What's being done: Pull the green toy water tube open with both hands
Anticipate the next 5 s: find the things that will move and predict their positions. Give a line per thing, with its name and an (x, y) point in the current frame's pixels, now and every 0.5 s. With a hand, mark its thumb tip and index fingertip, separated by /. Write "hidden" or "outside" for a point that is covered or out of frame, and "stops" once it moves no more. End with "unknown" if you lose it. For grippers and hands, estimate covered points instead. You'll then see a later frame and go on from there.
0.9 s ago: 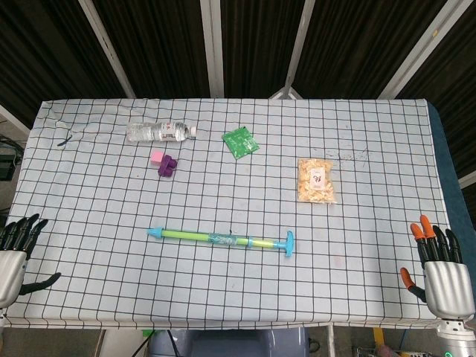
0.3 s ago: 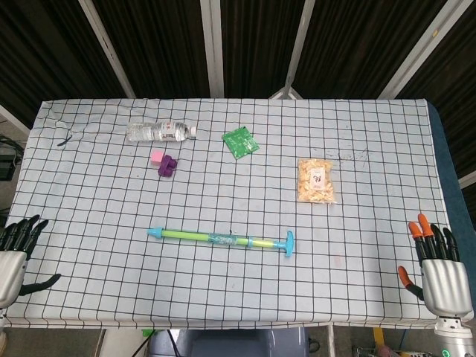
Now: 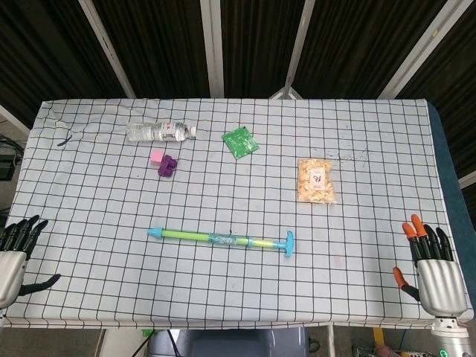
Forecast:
left hand: (59, 275)/(47, 221) (58, 276)/(45, 222) (59, 277)/(47, 222) (60, 277)/(48, 222) (60, 276)/(48, 222) (60, 276)/(48, 222) (67, 269)/(58, 215) (91, 237)/(94, 185) (128, 228)/(137, 191) (155, 234)/(163, 205) (166, 235)/(171, 213)
right hand: (396, 268)/(405, 224) (361, 262)/(361, 224) (306, 259)/(302, 232) (280, 255)/(277, 234) (276, 252)/(274, 235) (277, 253)/(276, 239) (277, 252)/(278, 240) (275, 254)/(275, 242) (273, 254)/(273, 242) (276, 255)/(275, 243) (278, 255)/(277, 243)

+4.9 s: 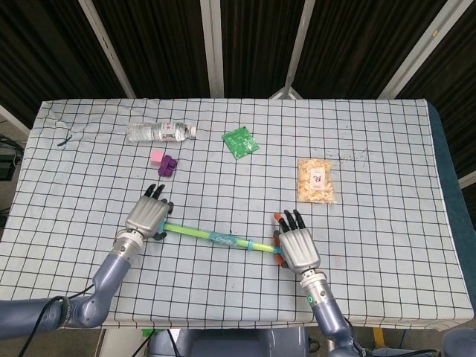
green and blue toy water tube: (222, 239) (222, 239) (222, 239) (222, 238) (218, 236) (213, 234) (210, 230) (211, 226) (212, 223) (217, 223) (220, 223)
left hand: (165, 234)/(170, 212) (170, 237)/(175, 217) (174, 237)/(177, 222) (174, 237)/(175, 223) (163, 237)/(164, 224) (145, 237)/(144, 224) (131, 234)/(129, 221) (121, 232)/(120, 218) (115, 230)/(114, 217) (114, 235)/(119, 206) (117, 239)/(126, 196)
right hand: (277, 255)/(277, 243) (278, 255)/(277, 244) (278, 255)/(278, 244) (279, 252)/(279, 240) (284, 247)/(284, 236) (293, 243)/(294, 232) (303, 237)/(304, 226) (315, 233)/(317, 222) (324, 230)/(325, 220) (329, 232)/(327, 202) (335, 233)/(333, 193)

